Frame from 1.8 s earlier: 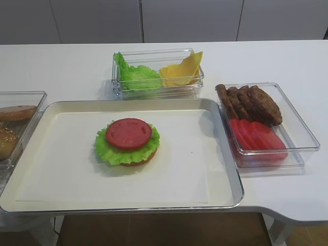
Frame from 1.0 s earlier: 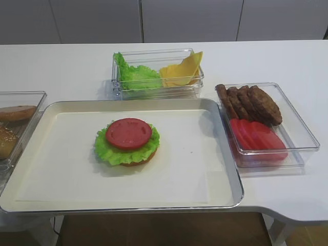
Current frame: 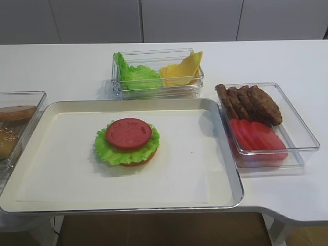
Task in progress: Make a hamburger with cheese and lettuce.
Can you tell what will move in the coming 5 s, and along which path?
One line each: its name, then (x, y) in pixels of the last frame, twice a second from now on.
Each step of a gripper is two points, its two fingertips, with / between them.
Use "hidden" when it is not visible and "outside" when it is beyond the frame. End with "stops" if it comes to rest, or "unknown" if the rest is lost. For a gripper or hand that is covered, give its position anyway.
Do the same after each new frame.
robot's right gripper: outside outside outside outside outside (237, 79)/(264, 80) (208, 81)/(233, 80) (207, 93)/(232, 93) (206, 95)/(230, 94) (206, 100)/(230, 99) (206, 101)/(230, 100)

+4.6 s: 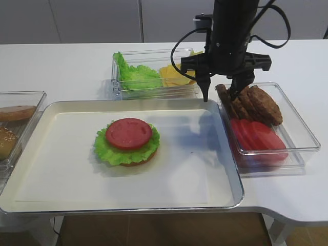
brown meat patty: (227, 103) (227, 103) (227, 103) (227, 102) (227, 101) (227, 97) (226, 91) (224, 80) (209, 79) (192, 84) (179, 94)
robot's right gripper: (206, 100)/(230, 99) (206, 101)/(230, 100) (212, 101)/(227, 100) (217, 100)/(225, 99) (219, 93)/(226, 93) (220, 85)/(227, 84) (221, 78)/(228, 77) (222, 65)/(230, 65) (210, 64)/(218, 65) (183, 75)/(191, 75) (176, 87)/(184, 86)

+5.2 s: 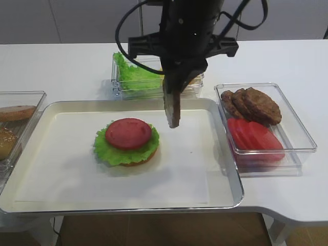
brown meat patty: (172, 102) (162, 107) (153, 113) (148, 117) (146, 110) (146, 105) (143, 103) (139, 102) (140, 105) (142, 106) (143, 105)
robot's right gripper: (169, 90)/(177, 89) (158, 80)/(165, 80) (151, 92)/(158, 92) (143, 102)/(151, 101) (142, 97)/(149, 96) (143, 93)/(150, 92) (141, 83)/(149, 82) (135, 90)/(142, 89) (134, 93)/(142, 91) (137, 95)/(144, 94) (139, 95)/(146, 93)

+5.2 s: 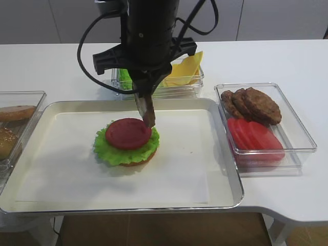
brown meat patty: (144, 105) (144, 108) (143, 109) (143, 110) (141, 112) (141, 111) (143, 107) (145, 105) (147, 106) (148, 108) (150, 110)
robot's right gripper: (140, 94)/(147, 92) (140, 96)/(147, 94) (139, 99)/(146, 97) (138, 99)/(145, 98) (136, 101)/(143, 99) (136, 100)/(144, 99) (140, 94)/(147, 92) (141, 94)/(148, 92) (141, 92)/(148, 90) (146, 101)/(153, 99) (147, 101)/(154, 98)

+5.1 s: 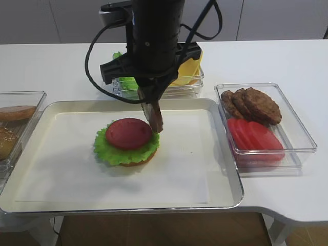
brown meat patty: (151, 110) (151, 109) (152, 109) (152, 108) (149, 108) (148, 110) (147, 110) (146, 109) (145, 115) (143, 119) (142, 121)
robot's right gripper: (147, 101)/(154, 98) (148, 100)/(154, 98) (148, 100)/(155, 97) (148, 99)/(154, 97) (142, 101)/(148, 98) (142, 101)/(149, 98) (142, 100)/(148, 97) (140, 101)/(147, 98) (137, 105)/(144, 102) (132, 110)/(139, 107) (129, 113)/(138, 109)

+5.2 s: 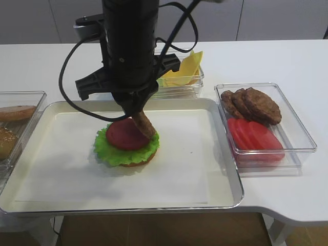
brown meat patty: (141, 121) (138, 121) (132, 125) (124, 137) stops
robot's right gripper: (128, 114)/(137, 110) (122, 117)/(138, 112) (115, 122)/(135, 116) (107, 126)/(132, 120) (110, 95)/(137, 89) (159, 90)/(187, 81) (229, 83)/(258, 74) outside outside outside outside

